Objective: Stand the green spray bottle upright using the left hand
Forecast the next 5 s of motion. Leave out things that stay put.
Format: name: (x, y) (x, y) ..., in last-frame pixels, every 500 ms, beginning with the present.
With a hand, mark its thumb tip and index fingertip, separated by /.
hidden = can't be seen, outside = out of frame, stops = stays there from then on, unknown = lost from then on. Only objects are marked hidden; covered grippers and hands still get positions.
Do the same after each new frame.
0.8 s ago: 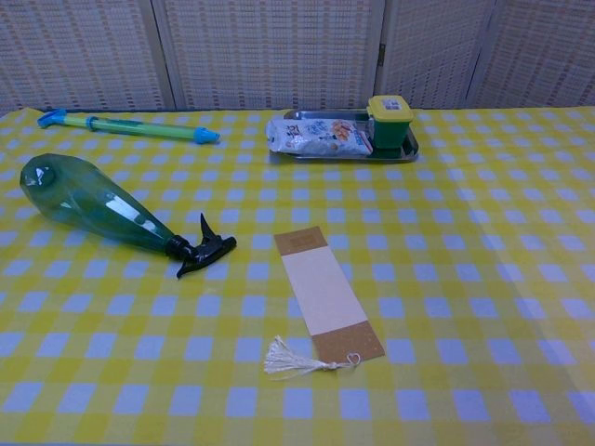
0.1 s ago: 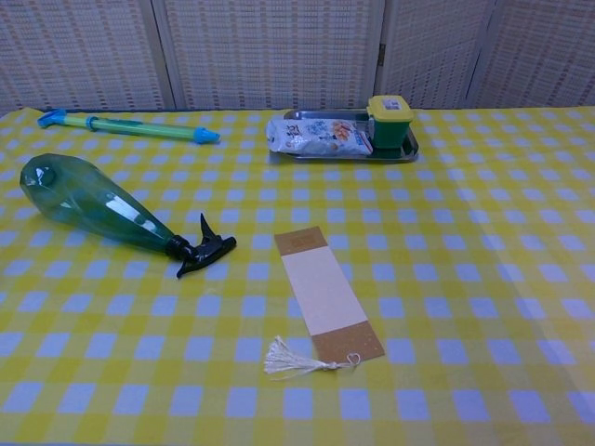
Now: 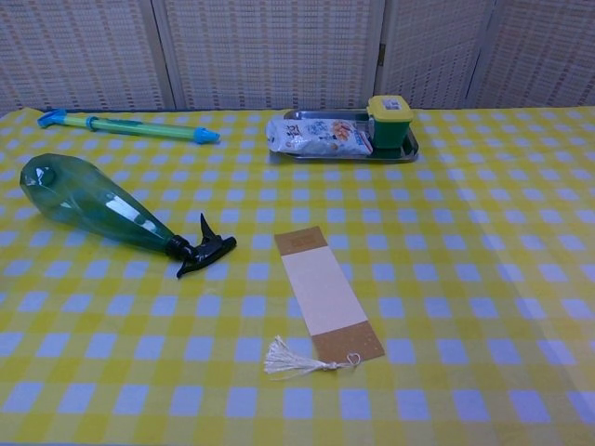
green spray bottle: (110, 210) (110, 210) (110, 210) (110, 210) (110, 210) (110, 210) (110, 210) (108, 208) (105, 206) (104, 193) (127, 140)
left robot hand: outside outside (102, 244)/(137, 190) (134, 248)/(167, 197) (164, 249)/(193, 209) (167, 250)/(192, 222) (165, 252)/(184, 230) (160, 252)/(177, 235) (156, 248)/(169, 236) (152, 224)/(163, 210) (129, 138)/(140, 114)

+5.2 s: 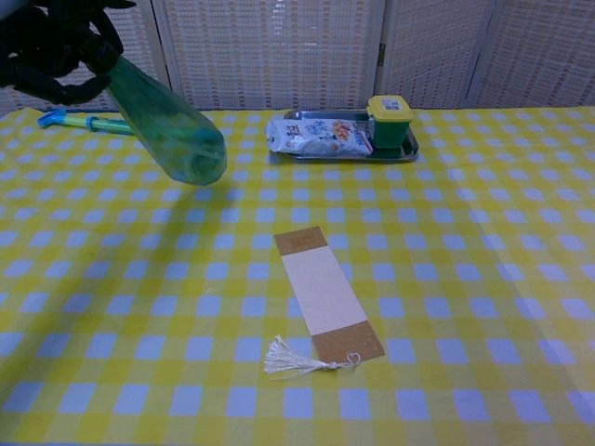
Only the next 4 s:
green spray bottle: (151, 104) (51, 67) (58, 130) (41, 153) (40, 156) (42, 159) (52, 147) stops
robot's left hand: (71, 69) outside outside outside outside outside outside outside outside

